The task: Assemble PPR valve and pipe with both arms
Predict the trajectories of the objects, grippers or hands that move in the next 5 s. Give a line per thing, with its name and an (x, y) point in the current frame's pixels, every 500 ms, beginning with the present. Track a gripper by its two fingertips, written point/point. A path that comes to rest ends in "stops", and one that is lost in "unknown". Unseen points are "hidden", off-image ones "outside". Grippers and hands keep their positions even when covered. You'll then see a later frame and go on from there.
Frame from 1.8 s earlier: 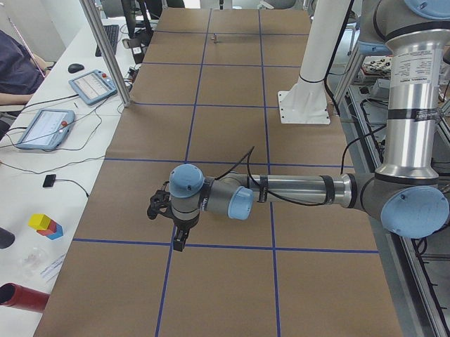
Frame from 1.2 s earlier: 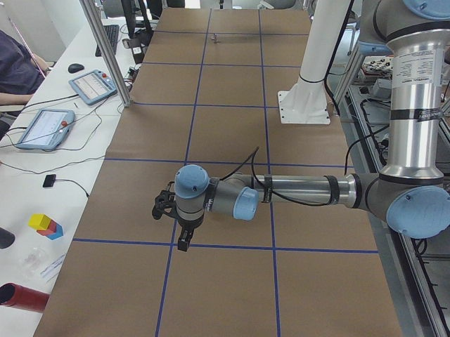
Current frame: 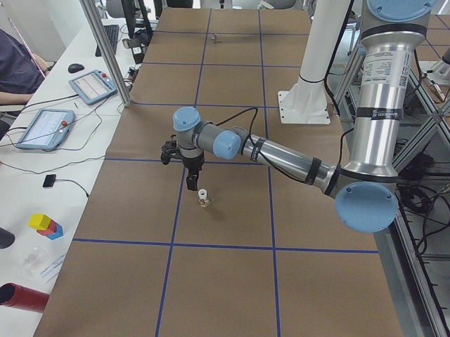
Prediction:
white and brass PPR valve: (204, 198) (204, 198) (204, 198) (204, 198) (204, 198) (204, 198) (204, 198) (204, 198) (204, 197) (203, 191) (203, 169)
robot's left gripper: (194, 190)/(199, 171) (193, 203)/(198, 184) (195, 200)/(200, 182) (201, 199)/(206, 181) (202, 200)/(207, 182) (202, 202)/(207, 185) (202, 204)/(207, 187) (203, 203)/(207, 189) (203, 199)/(206, 191) (203, 196)/(205, 187) (197, 168)/(199, 160)

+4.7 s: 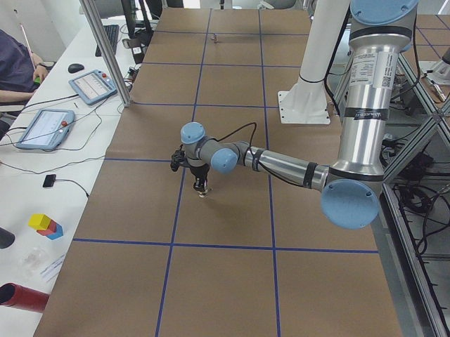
white and brass PPR valve: (202, 188) (203, 156) (203, 125) (203, 93) (206, 94) (208, 97) (209, 98) stops
robot's left gripper: (202, 190)/(205, 182) (195, 147)/(197, 140) (201, 104)/(201, 98) (203, 93)/(203, 87) (205, 96)/(205, 91) (209, 98)/(209, 92) (209, 100)/(209, 95) (211, 101)/(211, 95) (210, 102)/(210, 91) (205, 103)/(205, 91) (201, 112)/(201, 100)
robot's right gripper: (222, 10)/(221, 5) (222, 10)/(221, 5) (222, 9)/(221, 4) (221, 9)/(220, 4) (221, 9)/(220, 4) (221, 9)/(220, 4) (221, 9)/(219, 4) (221, 9)/(219, 4) (219, 8)/(218, 3) (218, 10)/(216, 5) (215, 22)/(214, 17)

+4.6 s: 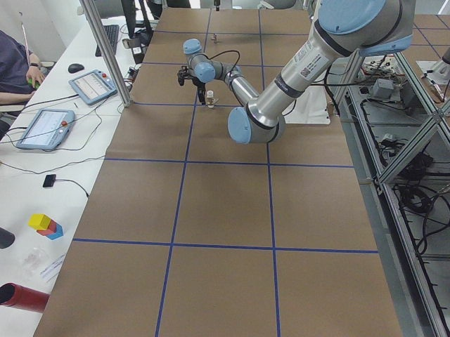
robot's left gripper: (204, 104)/(204, 92) (201, 113)/(201, 100) stops
robot's right gripper: (218, 11)/(216, 6) (215, 24)/(214, 18) (215, 33)/(213, 27) (214, 40)/(211, 34) (215, 41)/(212, 35) stops

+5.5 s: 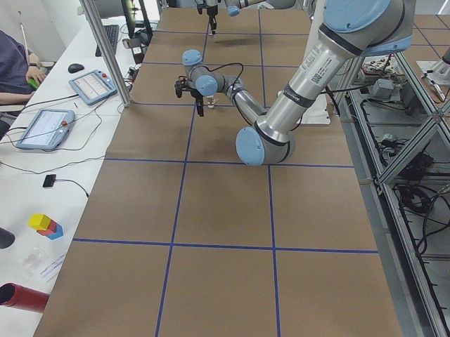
small metal pipe fitting: (212, 33) (198, 25) (200, 44) (203, 66) (205, 81) (206, 84) (207, 86) (208, 88) stops
robot's left gripper: (202, 116)/(201, 103) (200, 122)/(201, 109) (190, 143)/(194, 128) (187, 154)/(192, 138) (188, 163)/(193, 146) stops
robot's right gripper: (214, 35)/(213, 33) (201, 26)/(201, 24) (193, 37)/(193, 35) (201, 68)/(202, 66) (205, 82)/(207, 79) (207, 85)/(208, 81) (207, 86)/(209, 83) (208, 87)/(209, 84) stops

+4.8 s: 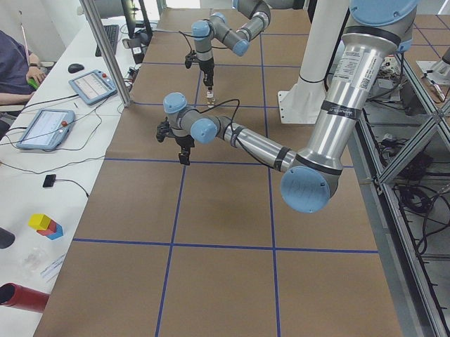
robot's left gripper: (188, 164)/(192, 148) (188, 164)/(192, 148) (187, 165)/(192, 148) (187, 165)/(192, 148) (187, 165)/(192, 149) (187, 165)/(192, 149) (187, 166)/(192, 149) (183, 166)/(189, 150) (170, 192)/(179, 174) (165, 226)/(175, 204) (170, 243)/(180, 219)
robot's right gripper: (210, 89)/(211, 85) (209, 90)/(210, 86) (209, 90)/(210, 87) (209, 91)/(210, 88) (209, 91)/(210, 88) (209, 91)/(210, 87) (208, 92)/(210, 85) (202, 82)/(205, 72) (197, 45)/(197, 36) (206, 18)/(204, 12) (215, 17)/(214, 11)

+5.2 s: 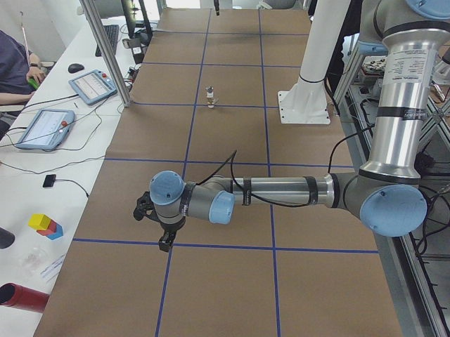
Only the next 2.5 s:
robot's right gripper: (218, 16)/(217, 10) (220, 13)/(220, 7) (222, 11)/(222, 5) (221, 6)/(222, 0) stops

